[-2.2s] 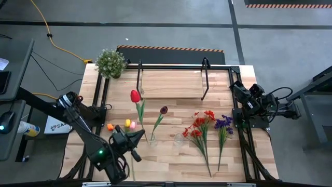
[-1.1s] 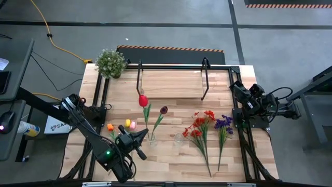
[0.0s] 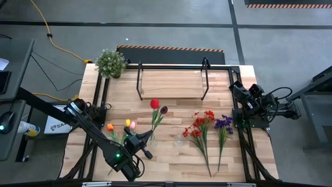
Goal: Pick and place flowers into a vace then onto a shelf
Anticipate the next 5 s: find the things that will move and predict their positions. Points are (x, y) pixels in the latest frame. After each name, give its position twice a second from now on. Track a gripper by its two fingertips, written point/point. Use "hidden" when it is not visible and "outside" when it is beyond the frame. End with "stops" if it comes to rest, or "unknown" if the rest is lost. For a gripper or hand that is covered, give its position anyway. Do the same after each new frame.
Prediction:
red tulip: (155, 115) (156, 116) (156, 116) (155, 117) (156, 119) (147, 127) (145, 123) stops
dark purple tulip: (159, 120) (159, 121) (158, 121) (158, 122) (159, 122) (154, 126) (147, 119) stops
robot's left gripper: (153, 131)/(153, 131) (153, 132)/(153, 133) (152, 133)/(153, 134) (152, 134)/(153, 136) (151, 136)/(153, 138) (149, 139)/(150, 141) (147, 138)/(148, 140) (140, 142)/(141, 144) (128, 152)/(130, 154) (116, 142)/(118, 143) (119, 147)/(122, 148)

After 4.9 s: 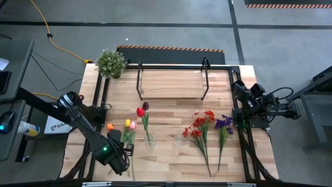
yellow tulip: (122, 141) (122, 141) (122, 141) (122, 141) (122, 141) (123, 141) (124, 141) (124, 141) (123, 138) (122, 133) (124, 131)
robot's left gripper: (119, 146)/(122, 146) (115, 149)/(118, 149) (117, 149)/(119, 149) (118, 150)/(124, 150) (118, 159)/(124, 160) (114, 158)/(120, 158) (115, 157)/(121, 158) (119, 158)/(119, 158) (116, 156)/(116, 156) (115, 152)/(116, 152) (119, 154)/(120, 154)
robot's right gripper: (235, 86)/(235, 85) (238, 92)/(238, 91) stops

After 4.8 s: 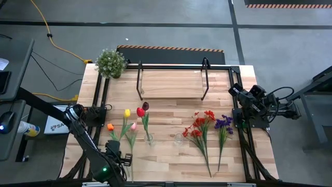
yellow tulip: (122, 131) (127, 132) (125, 142) (131, 157) (149, 166) (164, 156) (165, 150) (163, 153) (160, 150) (157, 142) (155, 138)
robot's left gripper: (118, 152)/(118, 152) (123, 155)/(123, 155) (119, 167)/(119, 167) outside outside (161, 181)/(161, 181) (158, 161)/(158, 161) (154, 151)/(154, 151) (154, 143)/(154, 143) (154, 140)/(154, 140) (152, 135)/(152, 136)

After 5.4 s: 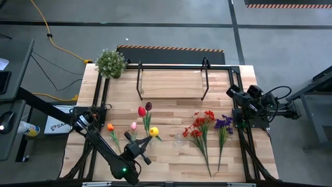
yellow tulip: (154, 135) (153, 131) (155, 128) (155, 138) (155, 142) stops
robot's left gripper: (153, 136)/(153, 136) (153, 137)/(153, 137) (152, 136)/(153, 138) (149, 140)/(151, 142) (147, 142)/(149, 143) (140, 149)/(142, 151) (127, 161)/(129, 162) (120, 161)/(122, 162) (119, 153)/(122, 153) (116, 155)/(120, 155) (117, 153)/(124, 154)

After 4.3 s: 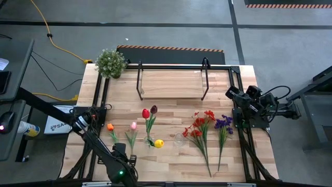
orange tulip: (116, 142) (116, 142) (116, 142) (118, 142) (120, 141) (118, 140) (116, 140) (122, 145) (129, 146) (131, 148) (133, 146)
robot's left gripper: (116, 154)/(119, 154) (116, 154)/(122, 154) (118, 153)/(125, 153) (119, 153)/(124, 153) (122, 153)/(122, 153) (118, 154)/(118, 154) (118, 155)/(118, 155) (121, 165)/(122, 165) (130, 165)/(130, 165) (133, 163)/(133, 163) (135, 170)/(135, 170)

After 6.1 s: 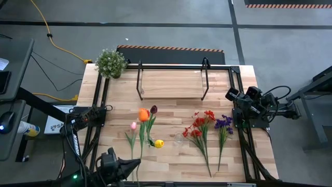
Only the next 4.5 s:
orange tulip: (142, 135) (144, 139) (154, 137) (154, 136) (157, 143) (152, 135) (142, 113) (138, 103) (138, 104) (142, 109)
robot's left gripper: (141, 160)/(141, 160) (142, 154)/(142, 154) (146, 147)/(146, 147) (145, 146)/(145, 146) (146, 150)/(146, 150) (143, 142)/(143, 142) (138, 125)/(138, 125) (138, 121)/(138, 122) (141, 126)/(141, 126) (143, 130)/(144, 130)
robot's right gripper: (235, 100)/(235, 99) (235, 100)/(235, 99) (234, 100)/(234, 99) (233, 100)/(233, 100) (233, 100)/(233, 100) (233, 100)/(233, 99) (229, 97)/(229, 97) stops

